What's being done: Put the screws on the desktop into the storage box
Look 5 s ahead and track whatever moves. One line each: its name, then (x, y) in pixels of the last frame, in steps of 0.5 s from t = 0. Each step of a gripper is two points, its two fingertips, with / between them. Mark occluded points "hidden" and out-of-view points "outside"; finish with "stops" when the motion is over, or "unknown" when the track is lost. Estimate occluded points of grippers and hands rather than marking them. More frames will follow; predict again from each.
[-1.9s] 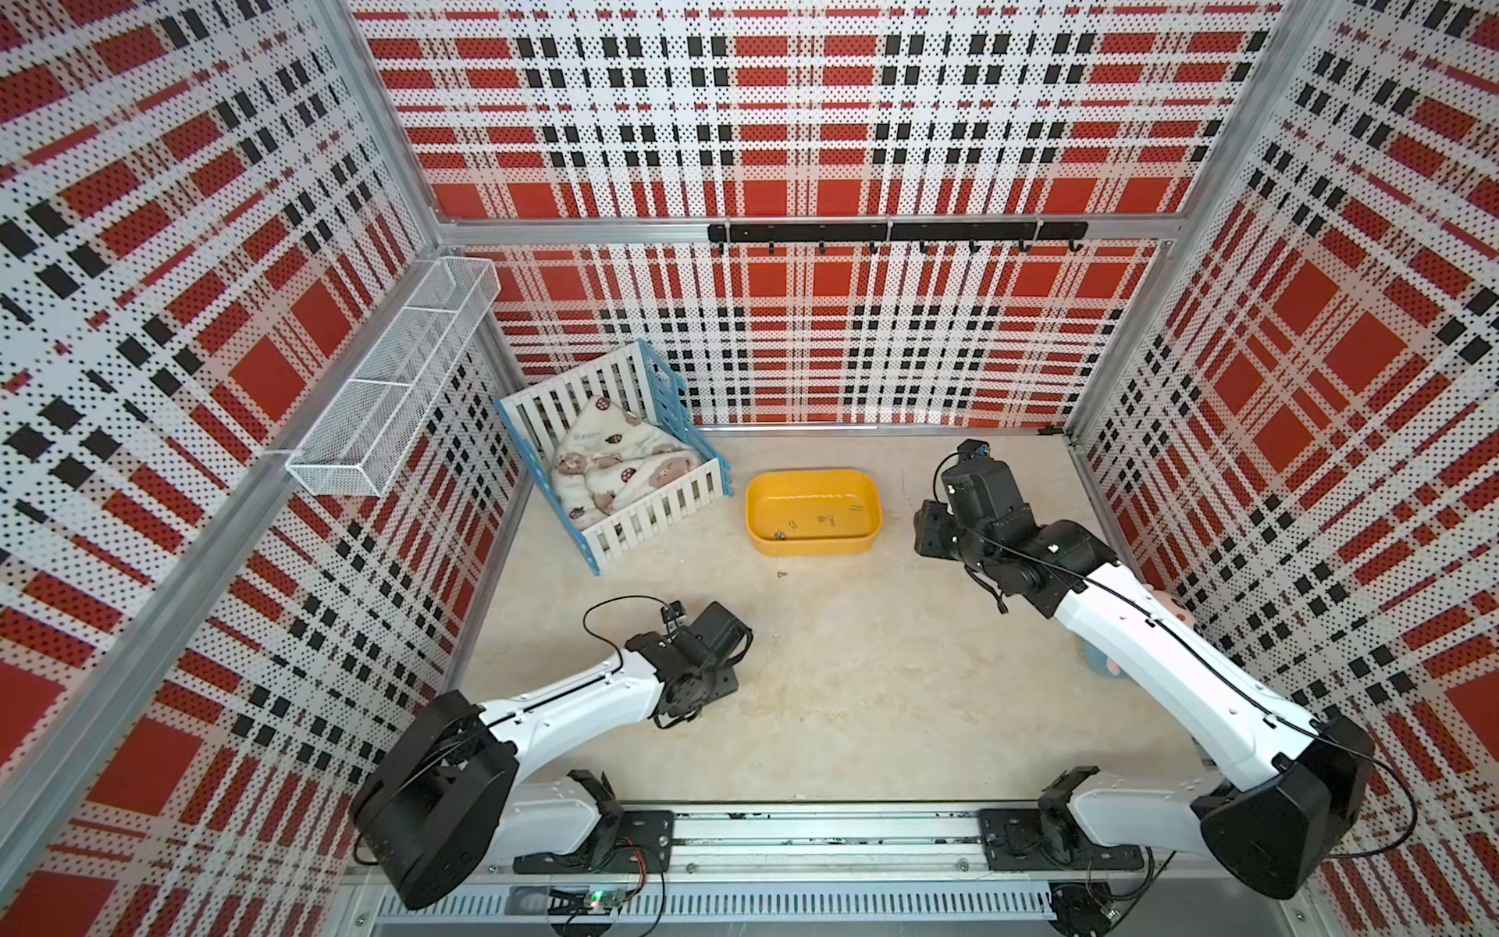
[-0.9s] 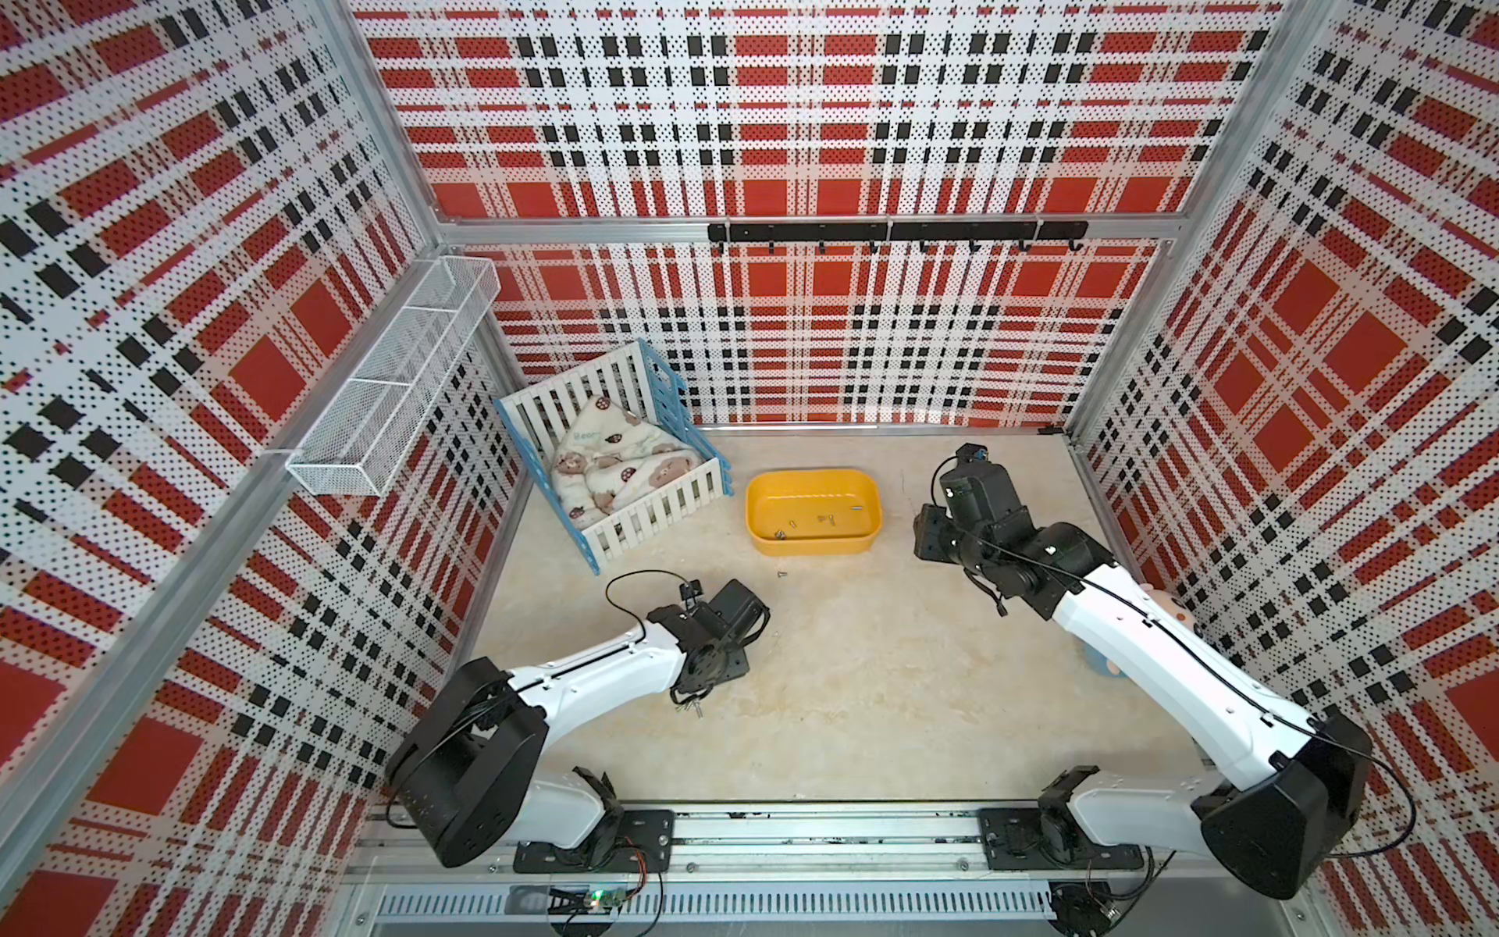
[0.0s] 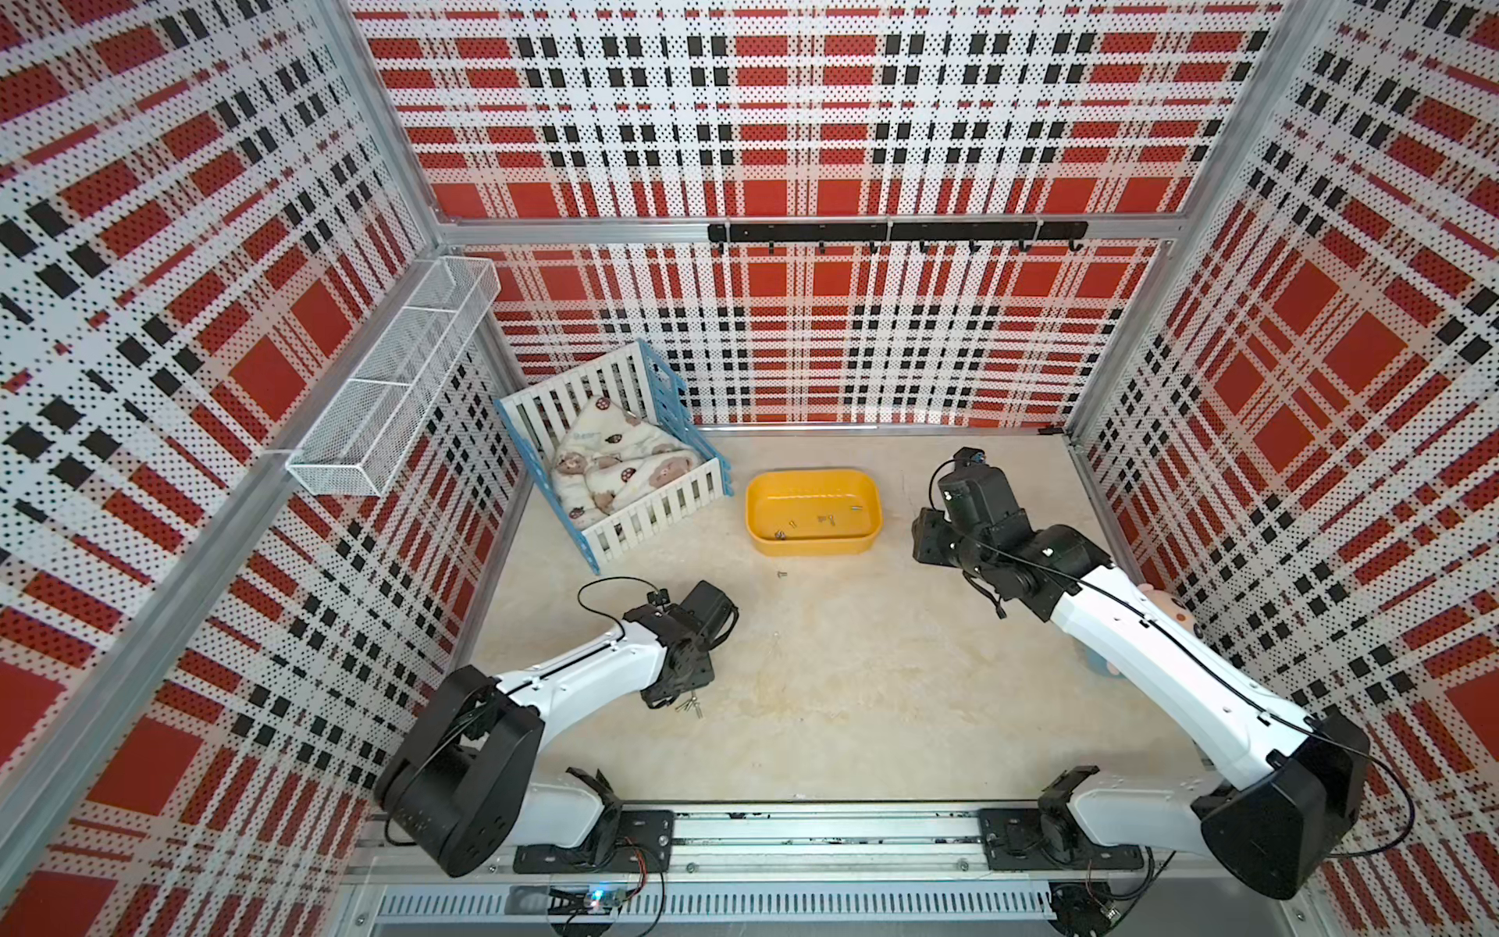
left gripper: (668, 693)/(679, 698) (675, 693)/(682, 696) (677, 693)/(684, 696) (677, 686)/(684, 689) (724, 611)/(731, 614) (774, 545)/(781, 545) (783, 525)/(790, 525) (779, 522)/(791, 522) (783, 497)/(797, 497) (696, 484)/(710, 484) (581, 525)/(595, 525)
right gripper: (923, 560)/(937, 560) (923, 562)/(937, 562) (923, 562)/(937, 562) (923, 565)/(937, 565) (923, 565)/(937, 565) (938, 568)/(952, 568) (943, 571)/(957, 571) (944, 572)/(958, 572) (928, 573)/(943, 573) (837, 612)/(851, 609) (750, 695)/(764, 688)

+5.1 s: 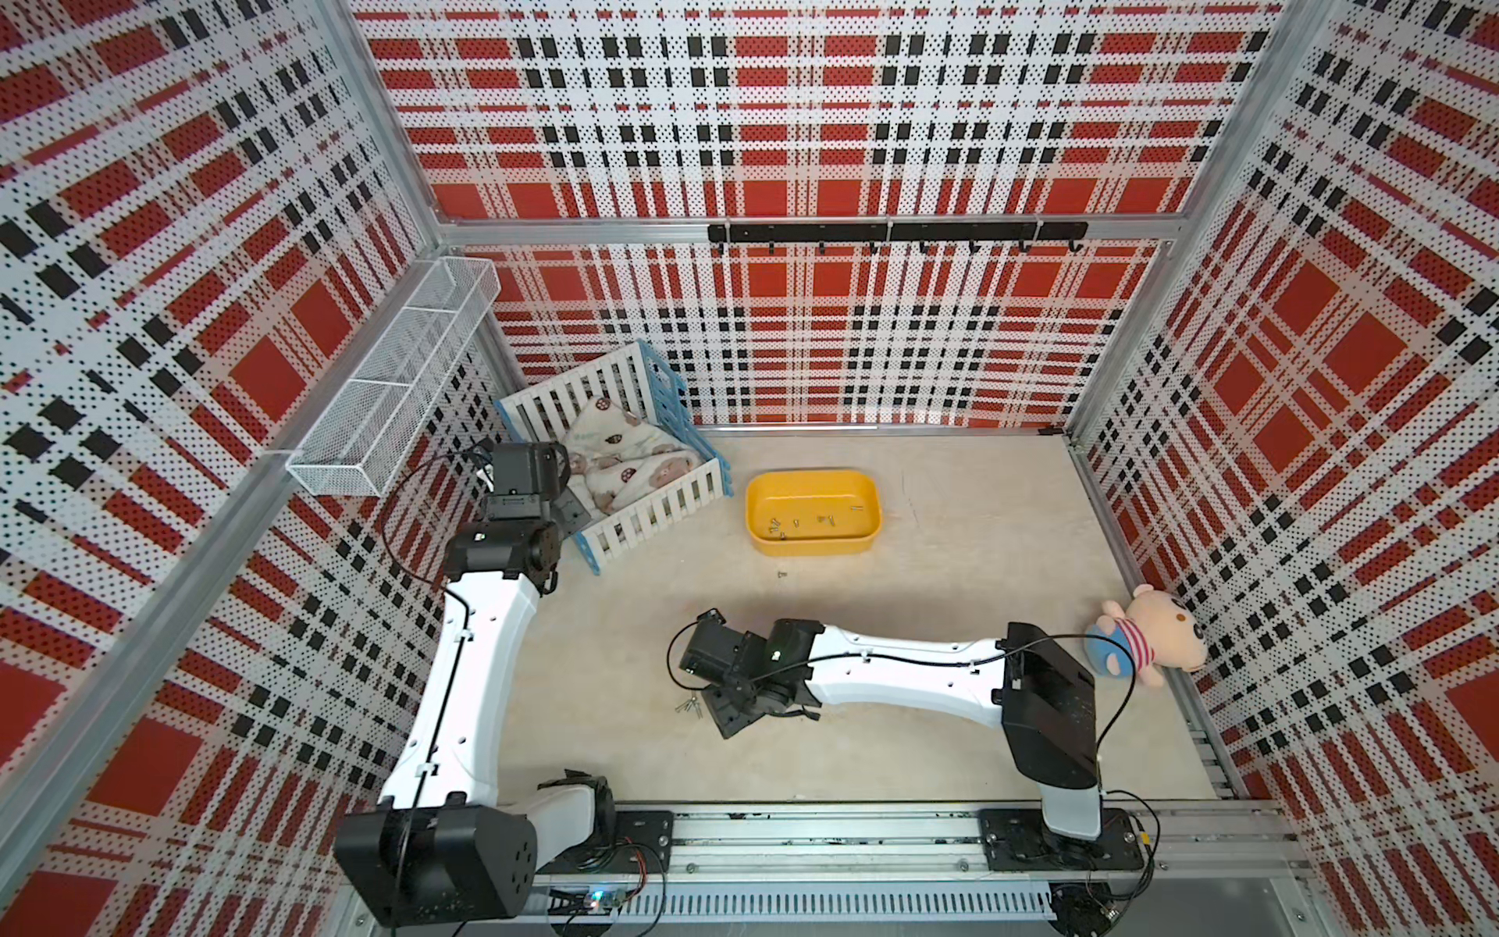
small metal screw: (698, 710) hidden hidden hidden hidden hidden hidden hidden hidden hidden (824, 522)
left gripper: (550, 536)/(565, 536) (546, 548)/(560, 548) (541, 555)/(555, 555) (539, 557)/(553, 557) (539, 560)/(553, 560) (539, 560)/(553, 560) (539, 560)/(553, 560) (545, 560)/(559, 560) (562, 560)/(576, 560) (583, 565)/(597, 565) (615, 578)/(629, 578)
right gripper: (726, 717)/(740, 710) (698, 714)/(712, 707) (691, 714)/(705, 707) (693, 713)/(701, 707) (693, 712)/(700, 707) (711, 679)/(718, 675) (749, 607)/(756, 604) (799, 532)/(806, 532) (824, 522)/(831, 522) (834, 510)/(848, 510) (859, 489)/(873, 489)

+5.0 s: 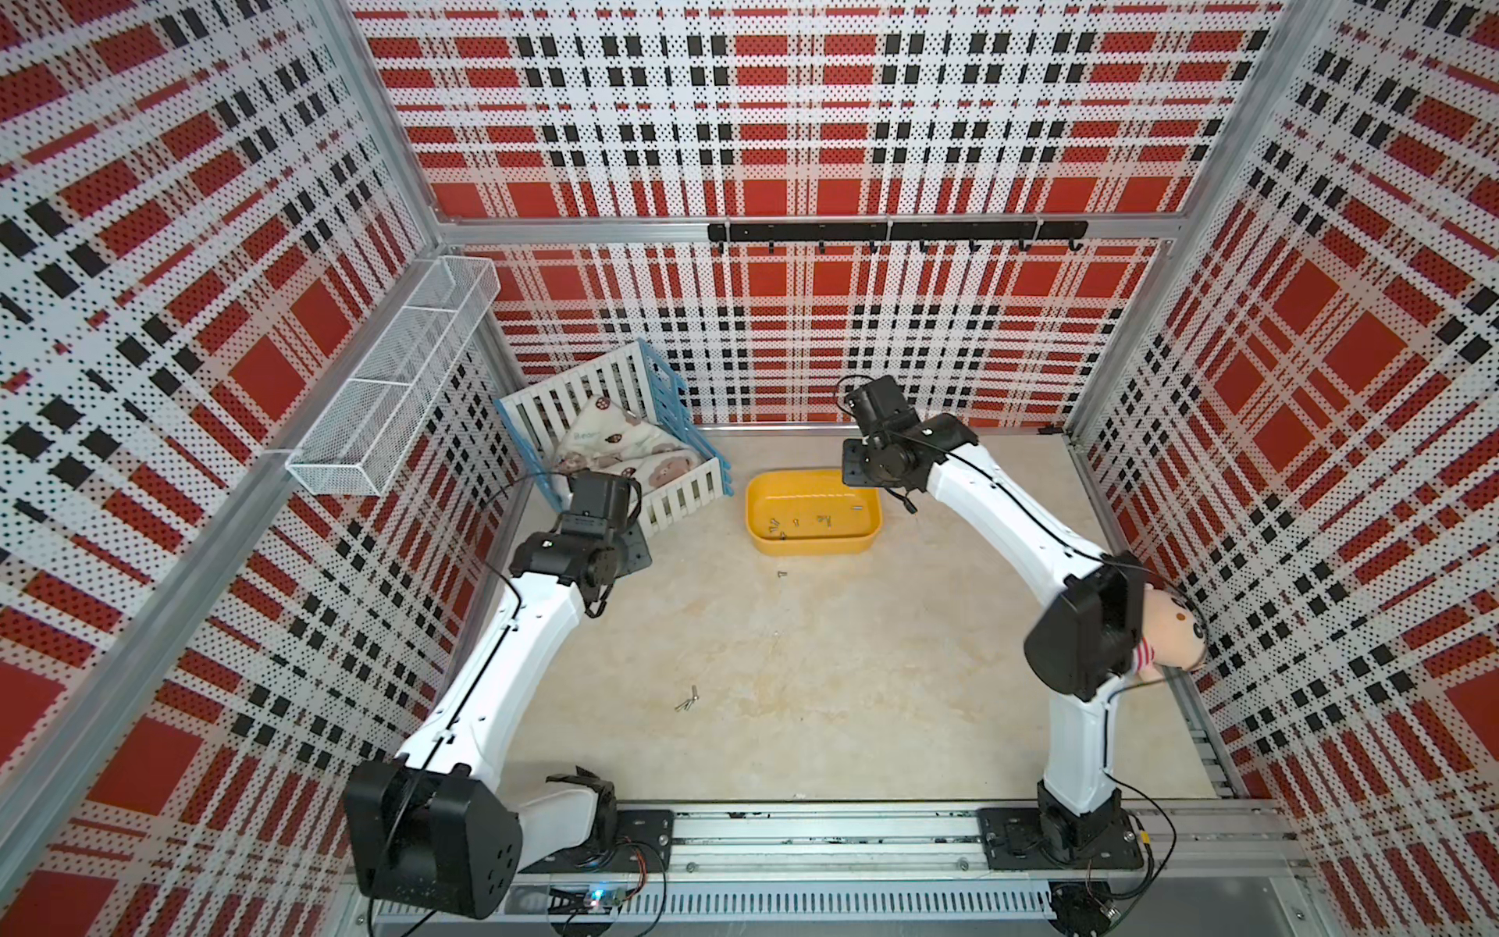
left gripper: (611, 574)/(625, 574) (661, 630)/(675, 631) (686, 668)/(700, 671) (686, 689)/(700, 691) (686, 693)/(700, 696) (691, 693)/(698, 696) (701, 673)/(708, 675) (738, 581)/(745, 584) (767, 546)/(774, 548) (795, 519)/(802, 521) (795, 510)/(809, 512)
right gripper: (855, 487)/(869, 487) (911, 520)/(925, 520) (929, 548)/(943, 548) (928, 558)/(942, 558) (928, 560)/(942, 560) (928, 562)/(942, 562) (928, 563)/(942, 563) (930, 564)/(944, 564) (933, 571)/(947, 571) stops

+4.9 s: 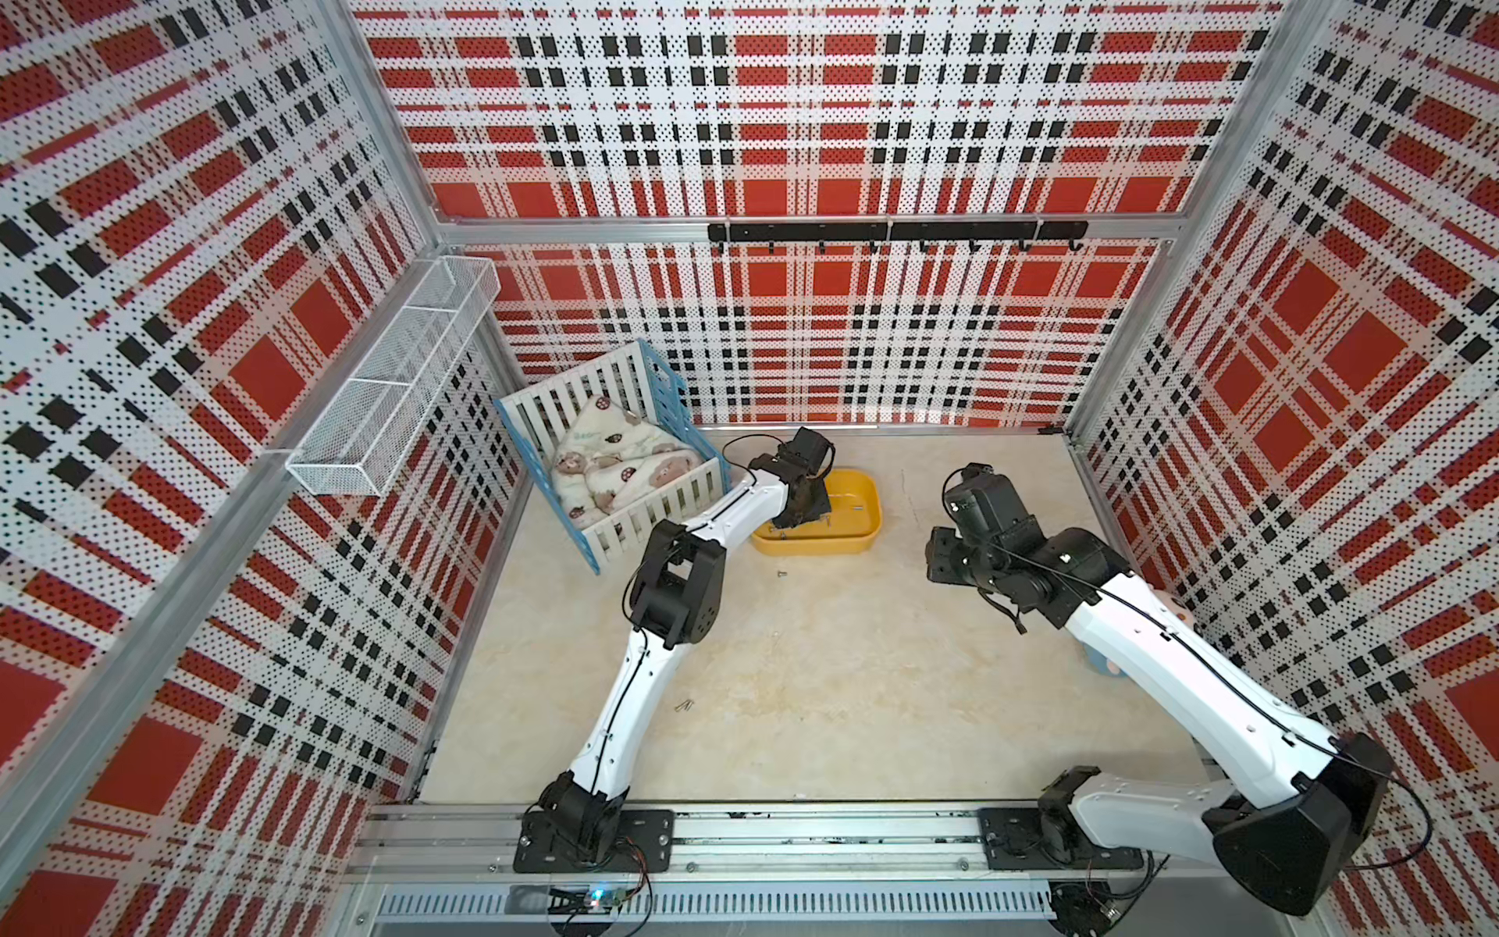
left gripper: (796, 518)/(810, 520) (788, 479)/(802, 482) (702, 481)/(716, 484) (585, 517)/(599, 520) (553, 543)/(567, 546) (549, 553)/(563, 555) stops
right gripper: (937, 579)/(951, 579) (913, 594)/(928, 594) (827, 637)/(841, 633) (728, 699)/(742, 693) (693, 706)/(707, 699) (684, 705)/(696, 698) (682, 706)/(692, 700) (683, 710)/(694, 705) (686, 714)/(698, 707) (683, 714)/(694, 706) (674, 713)/(686, 706)

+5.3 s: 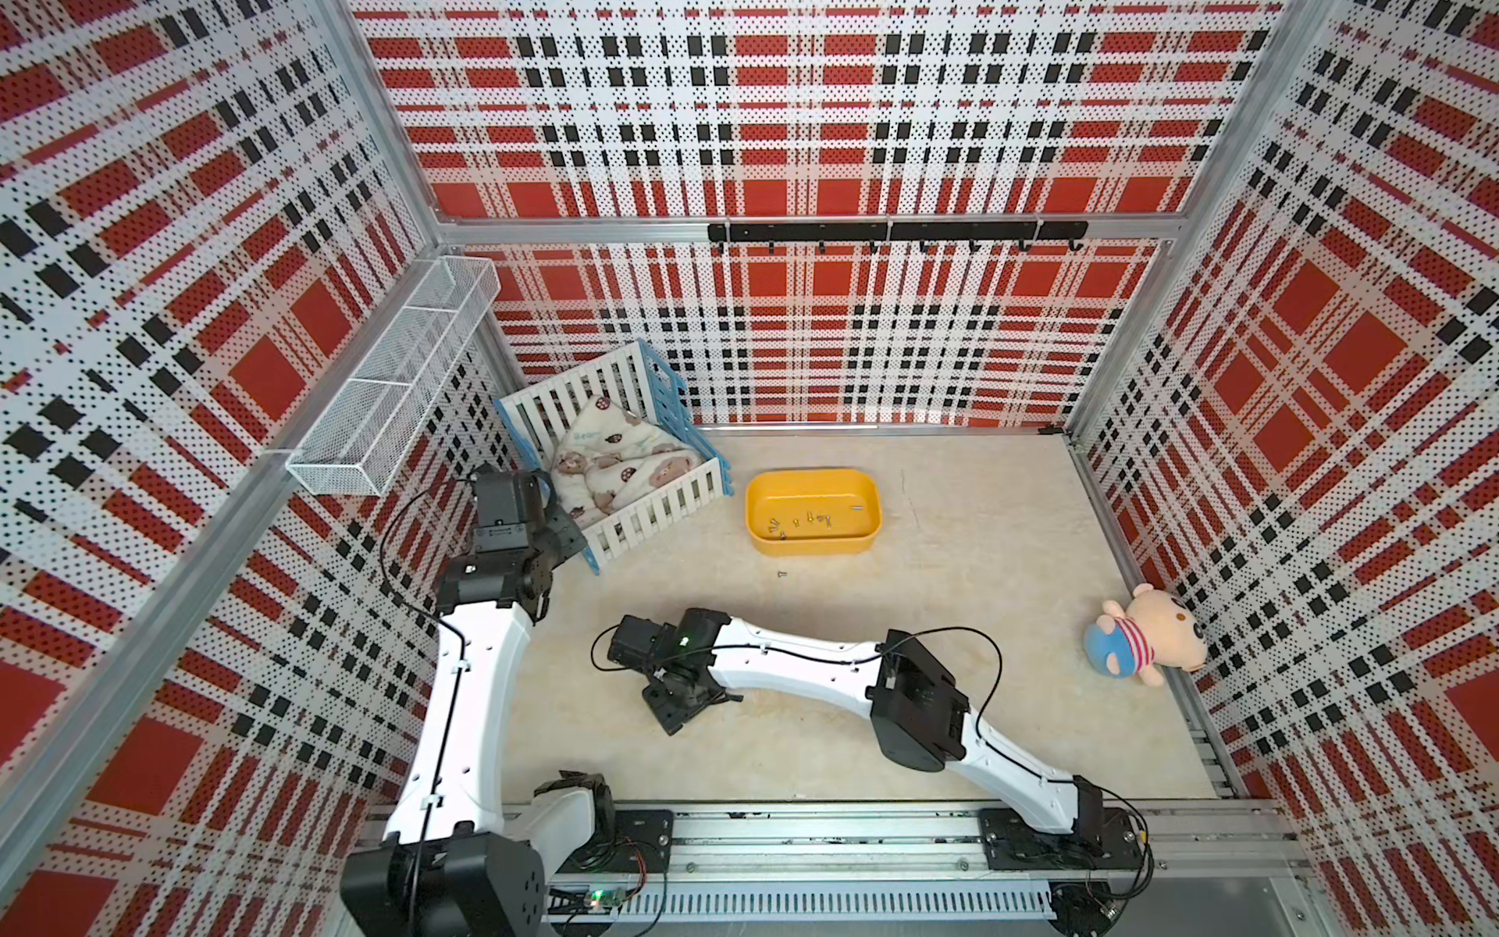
right gripper: (670, 714)/(682, 707) (670, 714)/(682, 707) (670, 714)/(682, 707) (674, 714)/(685, 707) (678, 713)/(690, 706) (684, 714)/(695, 707) (695, 724)/(704, 718) (703, 726)/(710, 721) (706, 719)/(713, 714) (744, 636)/(751, 632) (796, 532)/(803, 531)

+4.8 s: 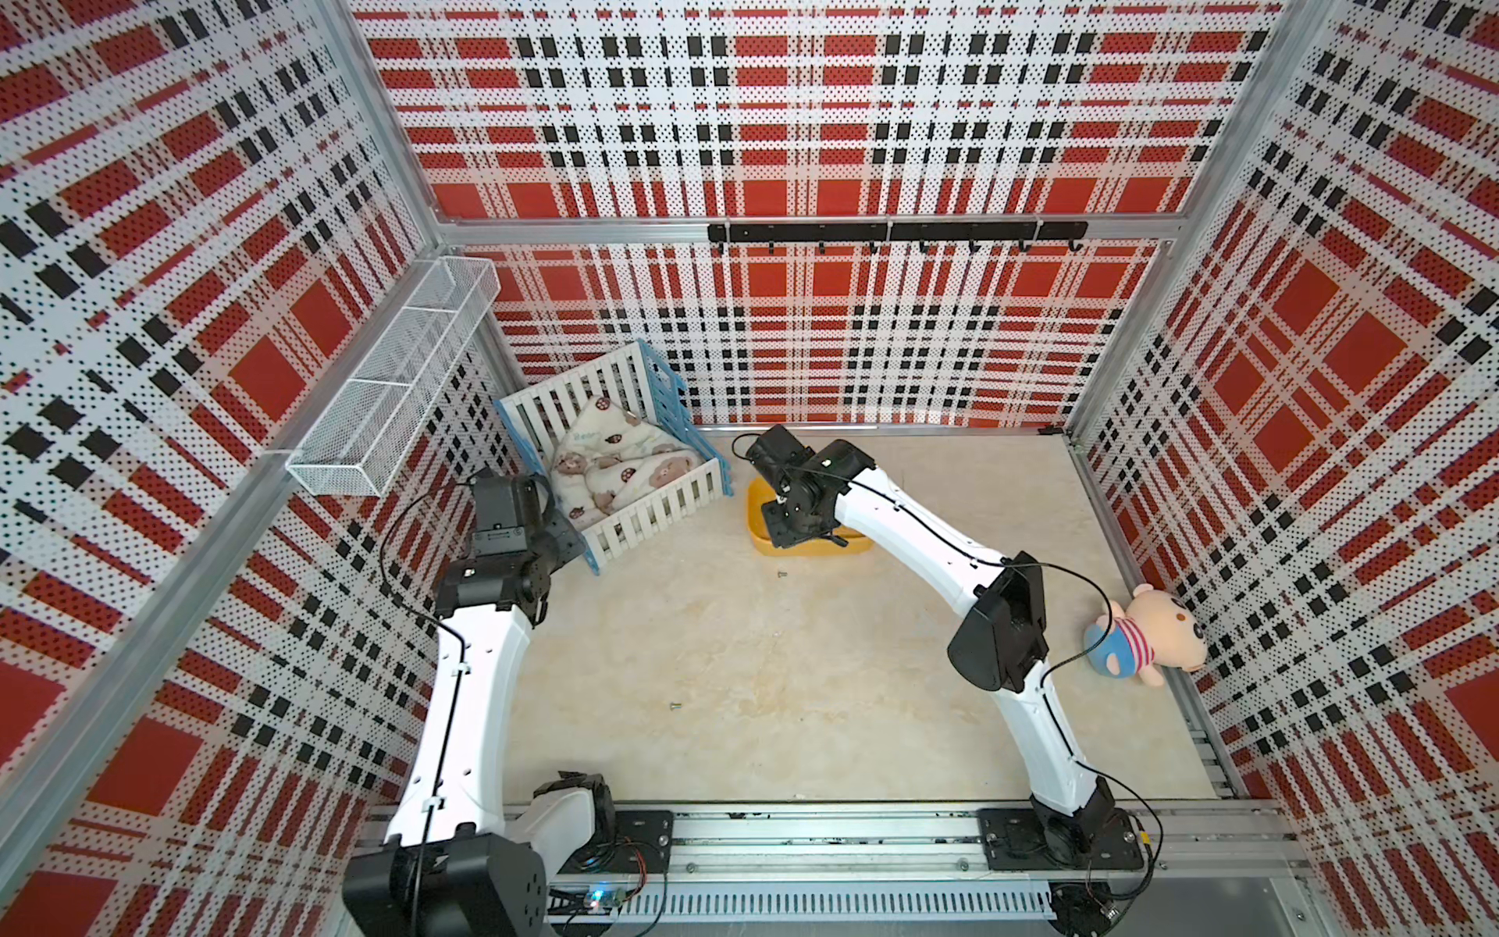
left gripper: (543, 560)/(557, 562) (546, 560)/(560, 562) (548, 560)/(562, 562) (602, 589)/(616, 592) (646, 643)/(660, 645) (657, 675)/(671, 677) (665, 700)/(679, 703) (668, 705)/(679, 705) (672, 703)/(679, 705) (677, 684)/(684, 686) (679, 672)/(686, 675)
right gripper: (785, 543)/(792, 541) (813, 515)/(820, 515) (810, 520)/(824, 518) (845, 506)/(859, 505) (887, 501)/(901, 501) (890, 523)/(904, 523) (892, 541)/(906, 541) stops

